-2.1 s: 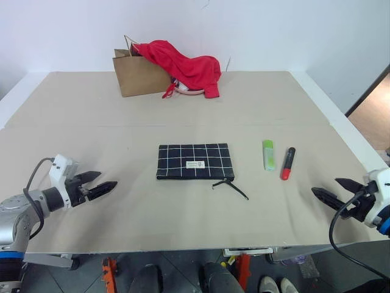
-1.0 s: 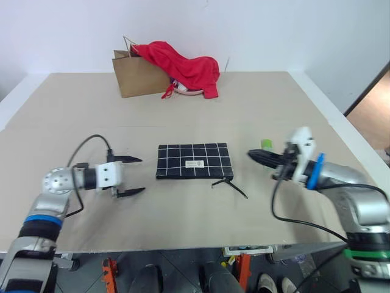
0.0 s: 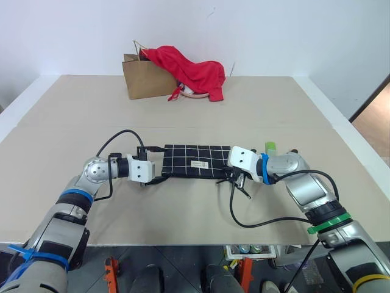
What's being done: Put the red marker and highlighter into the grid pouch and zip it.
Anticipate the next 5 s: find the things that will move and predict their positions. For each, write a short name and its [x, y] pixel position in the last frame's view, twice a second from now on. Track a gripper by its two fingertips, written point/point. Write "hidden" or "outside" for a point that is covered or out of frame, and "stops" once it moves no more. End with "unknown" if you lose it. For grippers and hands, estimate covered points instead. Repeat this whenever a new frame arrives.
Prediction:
black grid pouch: [198, 162] [198, 162] [197, 156] [194, 144] [196, 134] [194, 136] [195, 135] [195, 135] [194, 137] [195, 137] [199, 138]
left gripper: [168, 150]/[170, 176] [174, 149]/[172, 175] [177, 160]/[176, 166] [177, 152]/[177, 156] [178, 140]/[178, 144] [178, 145]/[177, 150] [179, 144]/[179, 150] [179, 144]/[179, 149] [180, 143]/[179, 148] [181, 143]/[180, 148] [185, 141]/[184, 146]
right gripper: [218, 167]/[217, 170] [219, 167]/[218, 170] [227, 153]/[223, 159] [241, 125]/[233, 137] [242, 145]/[232, 156] [234, 140]/[223, 149] [226, 140]/[217, 147] [214, 144]/[212, 146] [193, 150]/[191, 153] [171, 156]/[169, 159] [189, 142]/[180, 157]

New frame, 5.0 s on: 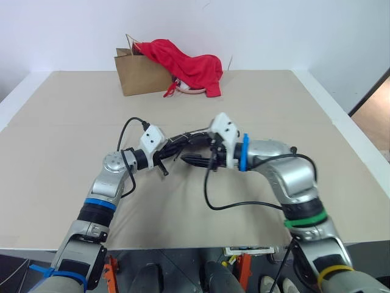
black grid pouch: [199, 138] [202, 139] [202, 139] [202, 139] [204, 141] [205, 145] [206, 148] [205, 148] [208, 148] stops
red and black marker: [288, 163] [288, 163] [289, 161] [290, 158] [275, 150] [251, 152] [228, 154] [219, 157] [224, 161] [229, 164] [229, 164]
left gripper: [185, 141]/[184, 146] [184, 145]/[183, 150] [185, 145]/[184, 151] [185, 146]/[185, 151] [186, 148]/[186, 153] [188, 150]/[188, 156] [190, 153]/[190, 158] [188, 155]/[188, 159] stops
right gripper: [189, 142]/[180, 157] [293, 146]/[281, 148] [295, 153]/[285, 154] [293, 157]/[288, 158] [275, 151]/[271, 153] [247, 151]/[245, 154] [219, 151]/[219, 155] [215, 151]/[212, 161] [231, 149]/[222, 167] [247, 147]/[233, 173] [242, 160]/[229, 176]

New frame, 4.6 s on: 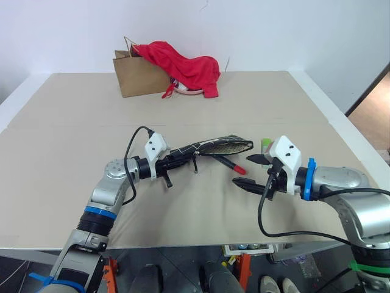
red and black marker: [229, 164] [229, 164] [227, 165] [224, 168] [223, 169] [225, 169] [236, 166] [258, 160] [233, 157] [221, 155] [217, 150]
right gripper: [246, 158]/[232, 180] [241, 161]/[229, 175] [240, 161]/[229, 170] [243, 157]/[235, 165] [240, 163]/[233, 172] [234, 170]/[228, 178] [245, 167]/[241, 175] [271, 160]/[266, 170] [245, 154]/[242, 164] [224, 149]/[222, 164] [247, 150]/[241, 162]

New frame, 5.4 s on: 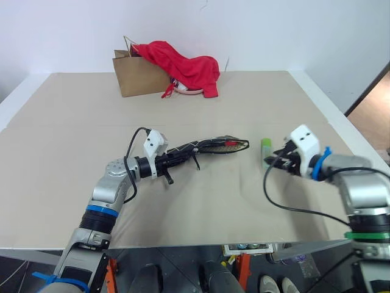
green highlighter: [269, 155] [269, 155] [270, 152] [262, 140] [238, 151] [220, 152] hidden [207, 145] hidden hidden hidden
left gripper: [190, 153]/[190, 157] [189, 153]/[189, 157] [190, 152]/[190, 156] [190, 152]/[190, 156] [190, 152]/[190, 157] [190, 153]/[190, 157] [190, 152]/[190, 157] [189, 151]/[189, 155] [193, 146]/[193, 150] [193, 148]/[193, 152] [194, 150]/[194, 154]
right gripper: [273, 153]/[264, 159] [277, 155]/[258, 164] [272, 154]/[264, 157] [264, 139]/[259, 148] [236, 145]/[233, 158] [206, 144]/[205, 157] [213, 140]/[210, 154] [247, 144]/[240, 160] [204, 150]/[196, 165] [214, 152]/[209, 158] [246, 150]/[244, 153]

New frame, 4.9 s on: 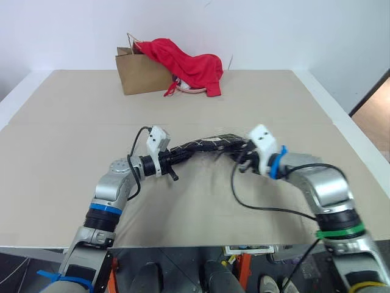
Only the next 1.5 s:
black grid pouch: [210, 145] [212, 151] [212, 160] [213, 163]
left gripper: [194, 150]/[194, 154] [194, 156]/[196, 165] [194, 163]/[198, 177] [193, 161]/[200, 179]
right gripper: [227, 151]/[225, 154] [265, 157]/[260, 161] [288, 165]/[280, 173] [297, 167]/[288, 176]

